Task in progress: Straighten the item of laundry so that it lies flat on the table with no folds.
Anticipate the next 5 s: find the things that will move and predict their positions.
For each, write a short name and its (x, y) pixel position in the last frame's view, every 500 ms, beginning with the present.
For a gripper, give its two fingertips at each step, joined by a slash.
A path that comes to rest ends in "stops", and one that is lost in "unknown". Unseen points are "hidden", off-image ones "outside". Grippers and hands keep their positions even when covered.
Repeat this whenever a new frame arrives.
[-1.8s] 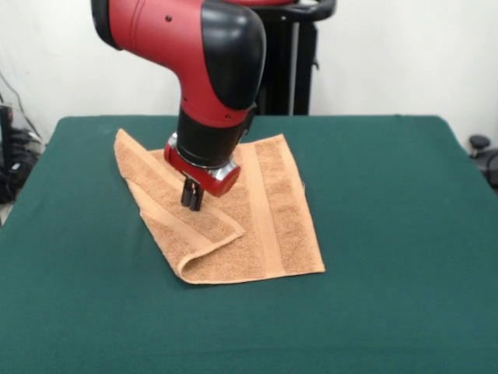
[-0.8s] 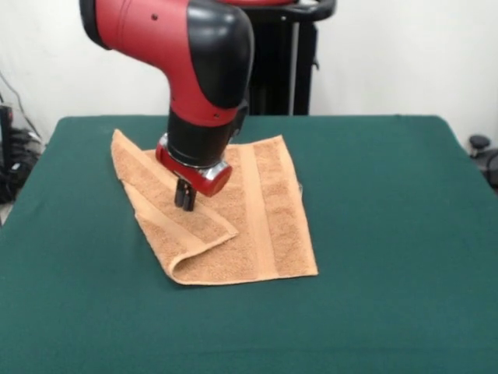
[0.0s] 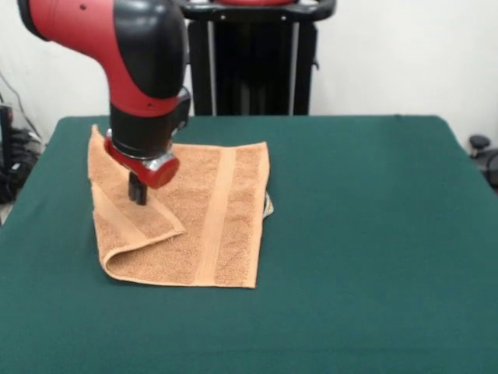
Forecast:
gripper: (134, 199)/(134, 199) (124, 197)/(124, 197) (114, 195)/(114, 195) (112, 194)/(112, 194) (123, 203)/(123, 203) (130, 212)/(130, 212) (129, 217)/(129, 217) (133, 219)/(133, 219) (152, 226)/(152, 226) (159, 228)/(159, 228) (158, 229)/(158, 229)

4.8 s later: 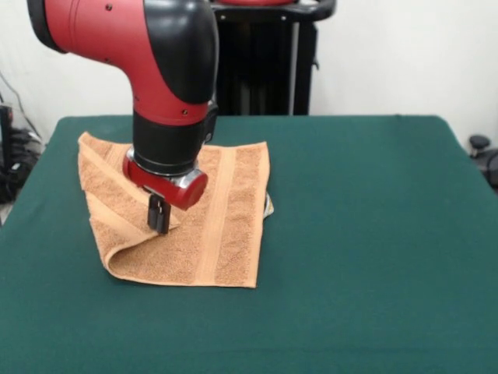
gripper: (158, 229)/(158, 229) (158, 230)/(156, 229) (167, 237)/(145, 223) (164, 239)/(142, 225) (155, 243)/(133, 229) (137, 248)/(114, 232) (144, 238)/(122, 222) (163, 224)/(142, 208) (163, 220)/(142, 203) (155, 214)/(134, 196) (161, 215)/(139, 197)

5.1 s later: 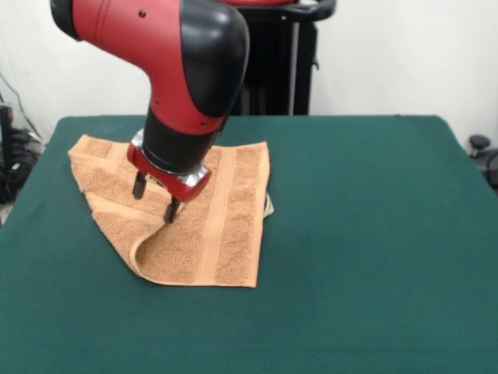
gripper: (163, 216)/(142, 199) (171, 225)/(150, 207) (165, 224)/(145, 206) (163, 215)/(142, 197) (159, 211)/(139, 192) (159, 212)/(139, 193) (151, 212)/(131, 193) (155, 223)/(135, 203) (166, 230)/(146, 211) (160, 227)/(140, 207) (165, 228)/(145, 208)

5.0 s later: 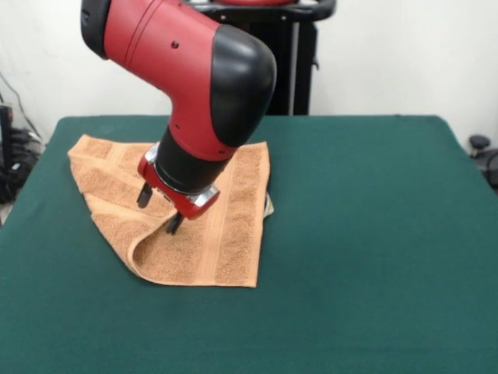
gripper: (166, 228)/(146, 208) (162, 226)/(142, 206) (160, 224)/(140, 204) (160, 224)/(140, 204) (159, 225)/(139, 205) (157, 229)/(137, 209) (157, 230)/(138, 210) (158, 230)/(138, 211) (158, 230)/(138, 211) (158, 231)/(139, 212) (149, 222)/(149, 222)

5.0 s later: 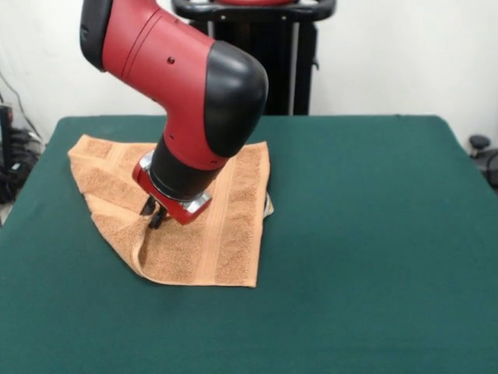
orange towel: (178, 208) (176, 209) (164, 216) stops
gripper: (149, 222)/(149, 222) (144, 224)/(144, 224) (129, 230)/(129, 230) (128, 231)/(128, 231) (129, 231)/(129, 231) (132, 233)/(132, 233) stops

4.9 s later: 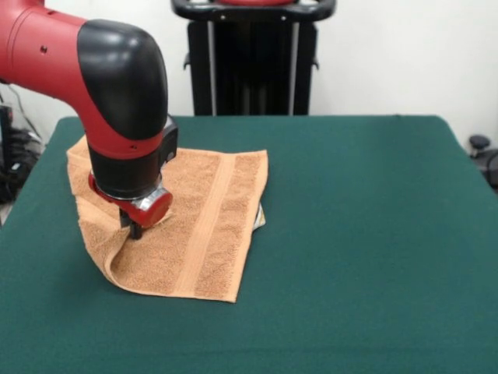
orange towel: (164, 219) (166, 219) (167, 219) (167, 219) (168, 219) (170, 219) (176, 222) (187, 226) (199, 231) (210, 233) (217, 231)
gripper: (133, 234)/(133, 234) (135, 235)/(135, 235) (137, 236)/(137, 236) (137, 236)/(137, 236) (138, 236)/(138, 236) (140, 238)/(140, 238) (147, 242)/(147, 242) (163, 252)/(163, 252) (179, 260)/(179, 260) (196, 262)/(196, 262) (215, 258)/(215, 258)

